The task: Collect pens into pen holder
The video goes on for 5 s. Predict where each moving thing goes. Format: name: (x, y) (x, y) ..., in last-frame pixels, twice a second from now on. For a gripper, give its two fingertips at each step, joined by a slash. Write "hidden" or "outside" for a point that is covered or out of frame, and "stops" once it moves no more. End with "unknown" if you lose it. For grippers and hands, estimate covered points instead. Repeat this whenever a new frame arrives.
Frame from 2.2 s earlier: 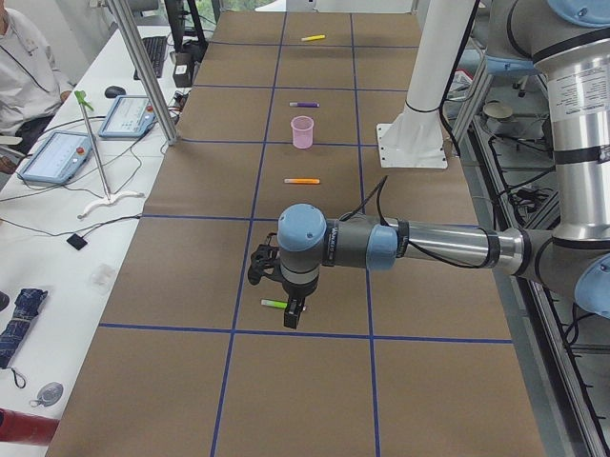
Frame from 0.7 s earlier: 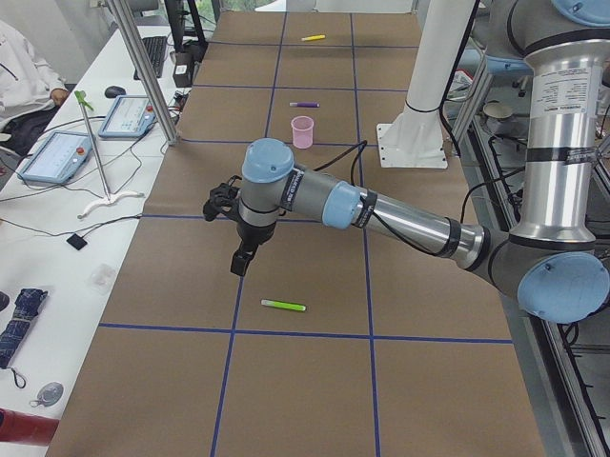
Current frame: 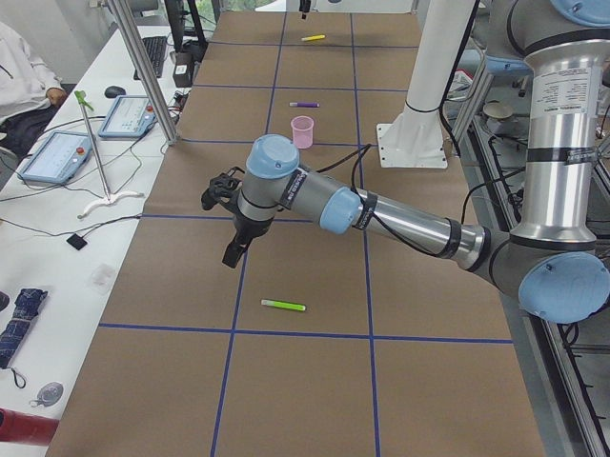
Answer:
yellow pen: (314, 38) (314, 38) (314, 38) (314, 38) (313, 38) (310, 37) (307, 37) (301, 36) (283, 38) (286, 71) (289, 100)
robot's left gripper: (231, 265)/(251, 238) (231, 263)/(251, 236) (231, 262)/(250, 236) (231, 262)/(250, 235) (231, 261)/(251, 235) (231, 261)/(250, 234) (231, 262)/(251, 235) (232, 262)/(252, 236) (235, 252)/(256, 228) (239, 246)/(261, 223) (240, 247)/(261, 224)
robot's right gripper: (303, 21)/(300, 14) (305, 35)/(303, 27) (310, 38)/(308, 32) (310, 41)/(308, 35) (309, 42)/(308, 38) (308, 43)/(307, 40) (306, 42)/(305, 41) (293, 38)/(292, 37) (276, 41)/(274, 40) (272, 67)/(271, 66) (283, 101)/(281, 100)

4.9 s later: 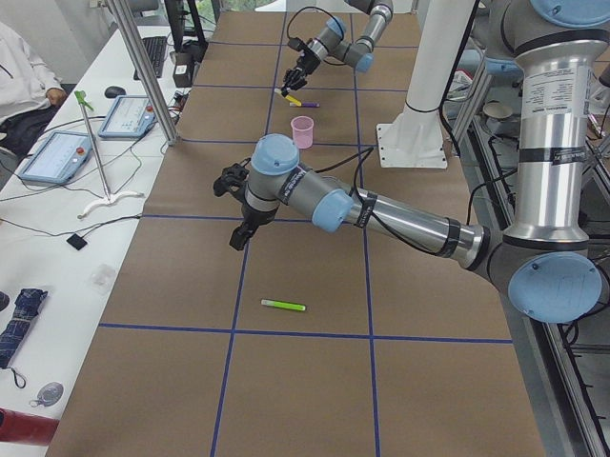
yellow pen: (288, 97) (294, 109) (299, 123) (301, 130) stops
robot's left gripper: (240, 247)/(261, 224) (240, 248)/(261, 224) (240, 248)/(261, 224) (240, 248)/(261, 225) (244, 264)/(261, 238) (252, 293)/(266, 266) (262, 307)/(273, 281) (267, 310)/(275, 291) (269, 311)/(276, 295) (270, 311)/(277, 297) (272, 309)/(276, 301)
robot's right gripper: (281, 96)/(279, 95) (287, 110)/(286, 109) (288, 115)/(286, 112) (292, 113)/(285, 104) (280, 96)/(275, 86) (269, 62)/(267, 55) (266, 31)/(262, 22) (269, 24)/(264, 16) stops

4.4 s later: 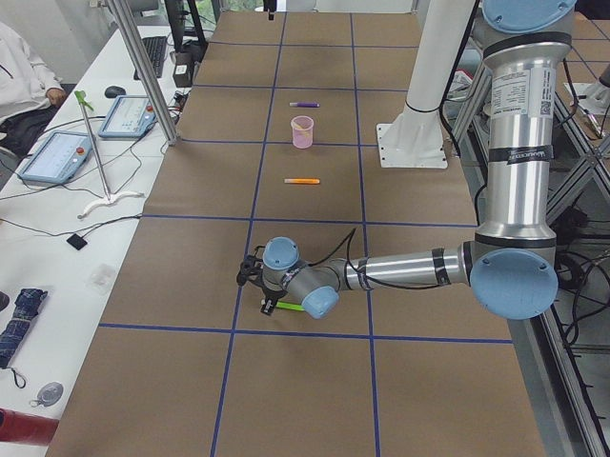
green pen: (283, 306) (283, 306) (283, 306) (283, 306) (283, 303) (282, 301) (278, 284) (264, 232) (255, 200) hidden (301, 113)
robot's left gripper: (270, 312)/(277, 297) (271, 310)/(276, 300) (272, 309)/(276, 301) (272, 309)/(276, 302) (272, 310)/(276, 302) (274, 308)/(276, 303) (271, 283)/(273, 278) (251, 206)/(254, 203) (254, 146)/(258, 143) (288, 111)/(292, 108) (299, 105)/(302, 103)

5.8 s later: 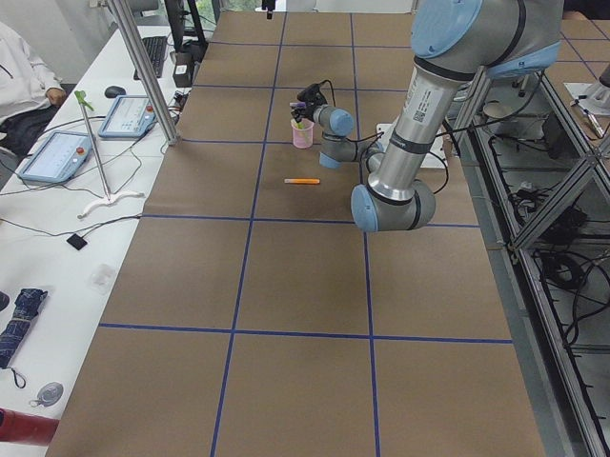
purple pen: (304, 105) hidden hidden hidden hidden (304, 105) (304, 105) (301, 101) (295, 94) (288, 87) (290, 91)
robot's left gripper: (294, 107)/(303, 101) (288, 107)/(305, 94) (276, 117)/(292, 104) (257, 145)/(272, 128) (239, 176)/(257, 158) (236, 177)/(256, 159) (237, 175)/(257, 157) (237, 175)/(257, 157) (239, 179)/(258, 160) stops
robot's right gripper: (269, 22)/(264, 14) (269, 22)/(264, 14) (270, 24)/(265, 16) (271, 37)/(270, 28) (279, 70)/(282, 60) (293, 96)/(295, 86) (298, 108)/(299, 99) (301, 109)/(301, 104) (298, 107)/(299, 104) (283, 90)/(283, 88) (284, 90)/(285, 89)

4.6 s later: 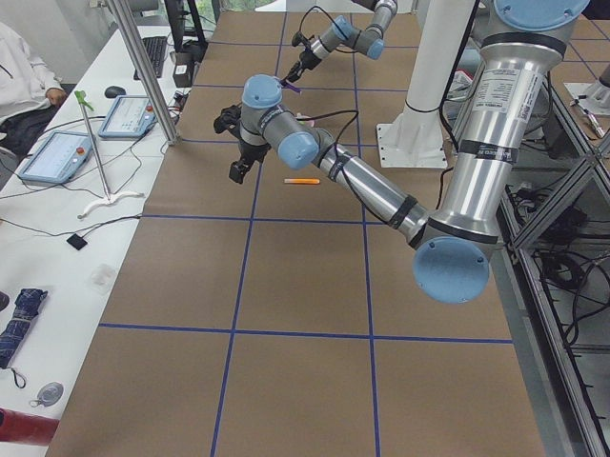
purple pen: (287, 85) (290, 93) (294, 102) (297, 112) (299, 120) hidden hidden hidden hidden hidden hidden
robot's left gripper: (240, 182)/(259, 163) (238, 183)/(258, 164) (238, 185)/(257, 166) (238, 186)/(257, 167) (239, 186)/(258, 167) (255, 185)/(271, 165) (275, 178)/(282, 160) (287, 179)/(292, 162) (293, 184)/(296, 169) (292, 185)/(295, 175) (292, 185)/(294, 178)
robot's right gripper: (282, 88)/(283, 87) (285, 93)/(286, 92) (285, 110)/(286, 108) (288, 117)/(289, 112) (291, 114)/(292, 104) (279, 101)/(282, 90) (265, 73)/(269, 64) (263, 53)/(264, 44) stops

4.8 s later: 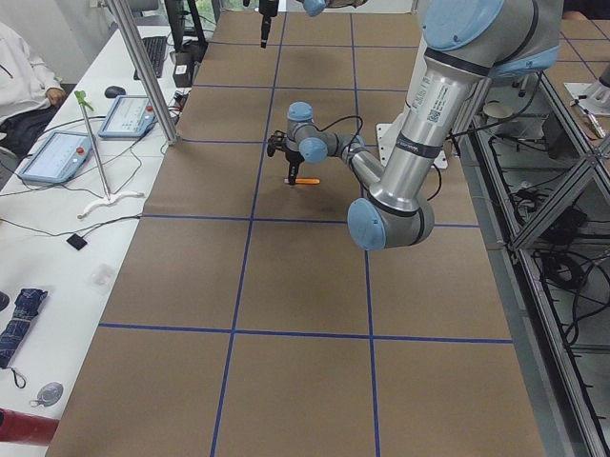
orange pen: (302, 181) (300, 173) (298, 164) (296, 156) (296, 127) (296, 110) (297, 110) (298, 110) (299, 115) (300, 121) (302, 127)
robot's left gripper: (292, 185)/(294, 177) (293, 185)/(294, 178) (294, 184)/(294, 181) (289, 162)/(290, 159) (280, 125)/(283, 121) (292, 103)/(295, 100) (297, 103)/(299, 100) (293, 104)/(295, 101) (290, 106)/(293, 103) (287, 112)/(296, 102) (282, 114)/(296, 98)

